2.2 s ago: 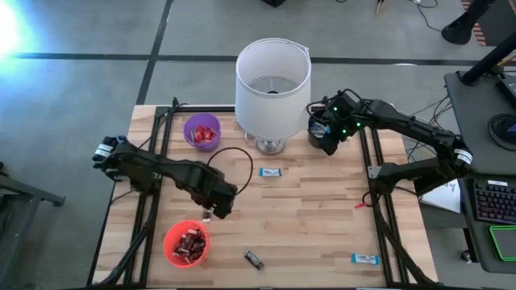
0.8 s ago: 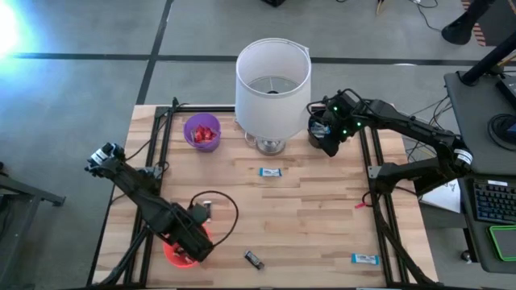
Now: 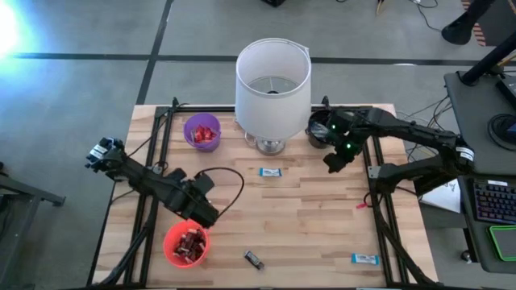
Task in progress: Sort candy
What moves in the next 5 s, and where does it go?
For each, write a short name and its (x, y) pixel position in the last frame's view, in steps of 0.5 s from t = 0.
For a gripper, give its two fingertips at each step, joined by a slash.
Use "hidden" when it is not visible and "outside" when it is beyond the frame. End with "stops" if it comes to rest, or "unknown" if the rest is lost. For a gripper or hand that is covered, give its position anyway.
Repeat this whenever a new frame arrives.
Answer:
blue and white candy bar: (365, 259) (365, 259) (365, 259) hidden hidden hidden hidden hidden hidden (357, 250) (341, 216)
robot's left gripper: (195, 192)/(199, 197) (194, 172)/(197, 177) (194, 166)/(196, 171) (194, 164)/(196, 170) (195, 165)/(198, 170) (196, 167)/(199, 172) (197, 168)/(200, 172) (197, 170)/(200, 175) (194, 169)/(197, 174) (188, 167)/(191, 173) (184, 163)/(186, 168)
robot's right gripper: (329, 172)/(332, 170) (335, 193)/(338, 190) (348, 217)/(352, 213) (356, 238)/(359, 229) (370, 260)/(369, 249) (368, 263)/(368, 253) (366, 266)/(366, 256) (365, 265)/(365, 258) (366, 264)/(366, 261) (358, 262)/(359, 260) (332, 237)/(334, 235)

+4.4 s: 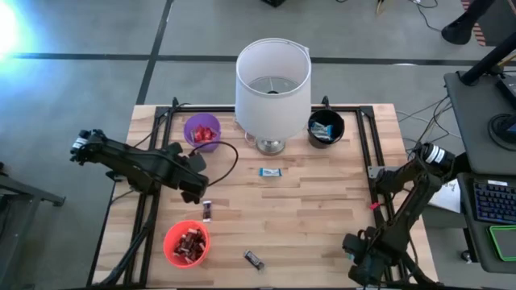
blue and white candy bar: (360, 257) (344, 223) (331, 190) (328, 164) (325, 137) (325, 132) stops
robot's left gripper: (189, 168)/(191, 173) (185, 163)/(187, 169) (183, 158)/(184, 163) (183, 158)/(184, 163) (183, 158)/(185, 164) (184, 158)/(185, 164) (184, 159)/(186, 164) (183, 161)/(186, 167) (180, 168)/(188, 174) (193, 186)/(202, 188) (200, 199)/(209, 200)
robot's right gripper: (361, 263)/(362, 261) (336, 244)/(338, 242) (327, 202)/(329, 201) (324, 172)/(326, 171) (328, 147)/(330, 147) (333, 126)/(335, 126) (331, 121)/(337, 118) (329, 113)/(336, 110) (329, 104)/(337, 102) (336, 110)/(344, 107) (337, 110)/(344, 105)

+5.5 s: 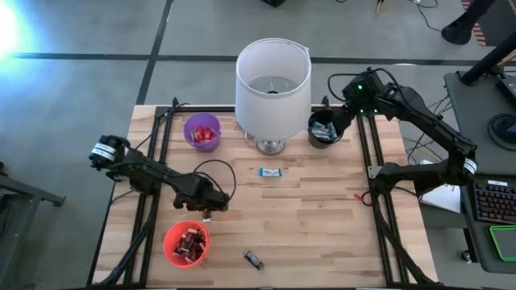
brown candy bar with white ends: (207, 211) (207, 211) (207, 210) (207, 209) (208, 205) hidden hidden hidden hidden hidden (190, 238)
robot's left gripper: (202, 207)/(211, 208) (201, 208)/(209, 208) (204, 209)/(207, 209) (210, 208)/(210, 208) (211, 204)/(211, 205) (194, 229)/(194, 229) (182, 249)/(185, 251) (173, 234)/(179, 237) (177, 213)/(183, 215) (188, 197)/(193, 200) (185, 180)/(190, 184)
robot's right gripper: (337, 111)/(344, 105) (337, 111)/(344, 105) (337, 111)/(344, 105) (337, 111)/(344, 105) (337, 111)/(344, 105) (337, 111)/(344, 105) (337, 111)/(344, 105) (340, 120)/(346, 114) (330, 140)/(334, 135) (307, 168)/(311, 161) (279, 196)/(283, 188)

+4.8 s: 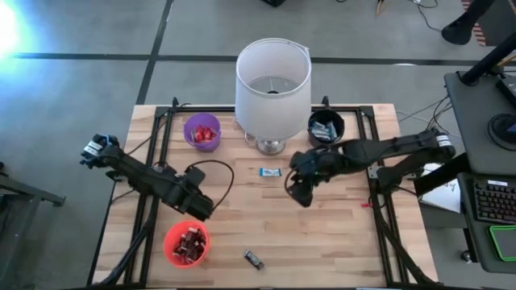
dark candy bar with silver ends: (254, 260) (254, 260) (254, 260) (254, 260) hidden hidden hidden hidden hidden hidden (239, 222)
robot's left gripper: (187, 187)/(192, 190) (181, 174)/(185, 179) (179, 172)/(183, 176) (179, 171)/(183, 176) (181, 172)/(184, 177) (181, 173)/(185, 177) (182, 173)/(186, 177) (182, 173)/(186, 178) (187, 175)/(190, 180) (195, 182)/(198, 189) (218, 205)/(219, 210)
robot's right gripper: (288, 188)/(292, 180) (266, 216)/(269, 208) (246, 231)/(249, 221) (253, 245)/(259, 235) (251, 261)/(256, 251) (256, 267)/(260, 257) (258, 267)/(262, 258) (259, 268)/(260, 265) (260, 262)/(260, 262) (250, 241)/(250, 241) (241, 223)/(241, 223)

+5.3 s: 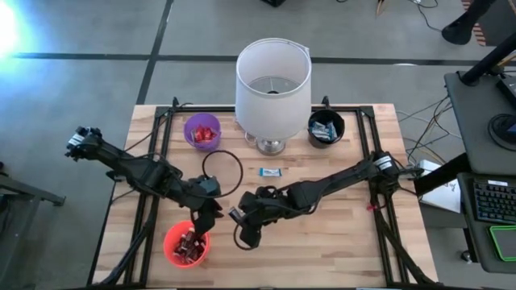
dark candy bar with silver ends: (236, 217) (236, 216) (236, 217) (236, 220) (237, 222) (237, 222) (236, 221) (235, 219) (234, 218) (235, 221) (223, 223)
robot's left gripper: (222, 210)/(223, 215) (229, 211)/(230, 216) (232, 213)/(233, 218) (230, 214)/(231, 220) (233, 217)/(233, 222) (233, 217)/(233, 221) (231, 215)/(231, 220) (230, 211)/(230, 219) (234, 215)/(233, 219) (232, 220)/(232, 220) (224, 220)/(224, 220)

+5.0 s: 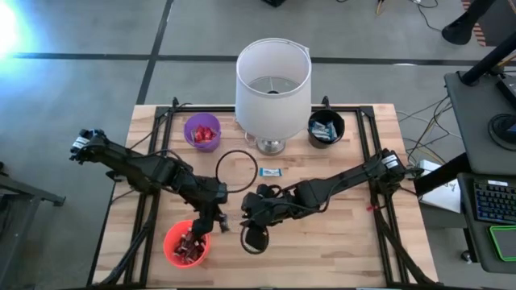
dark candy bar with silver ends: (223, 223) (193, 232) stops
robot's left gripper: (224, 220)/(224, 220) (188, 238)/(188, 238) (187, 237)/(187, 239) (189, 221)/(188, 229) (193, 184)/(193, 191) (193, 172)/(193, 178) (190, 164)/(191, 169) (188, 160)/(190, 165) (189, 160)/(191, 165) (189, 160)/(191, 165) (184, 160)/(186, 165)
robot's right gripper: (240, 224)/(242, 219) (251, 221)/(252, 216) (250, 220)/(252, 214) (250, 219)/(252, 210) (261, 197)/(263, 190) (271, 187)/(272, 179) (272, 180)/(272, 173) (276, 177)/(276, 170) (273, 180)/(272, 173) (274, 177)/(274, 176) (281, 181)/(281, 180)

